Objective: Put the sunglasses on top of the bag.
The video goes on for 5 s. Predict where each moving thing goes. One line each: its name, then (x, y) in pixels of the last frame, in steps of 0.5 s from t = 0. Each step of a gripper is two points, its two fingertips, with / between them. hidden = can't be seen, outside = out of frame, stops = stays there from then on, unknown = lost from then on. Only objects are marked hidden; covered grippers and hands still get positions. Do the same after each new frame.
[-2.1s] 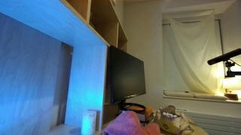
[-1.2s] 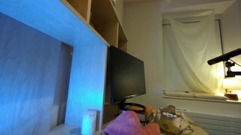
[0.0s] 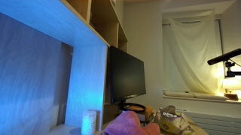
gripper: outside (239, 44)/outside (229, 72)/outside (230, 90)/outside (235, 85)/outside (225, 111)/outside outside outside outside outside outside

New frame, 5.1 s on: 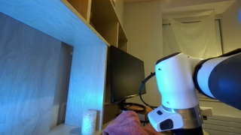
dark sunglasses: hidden hidden hidden hidden (180, 116) (172, 110) (173, 108) (174, 110) (176, 113) (178, 114) (178, 114)
gripper: outside outside outside (173, 122)/(175, 123) (177, 113)/(178, 113) (167, 105)/(168, 106) (171, 103)/(171, 104) (173, 102)/(173, 103) (172, 101)/(172, 103) (172, 100)/(173, 106) (171, 108)/(182, 119)

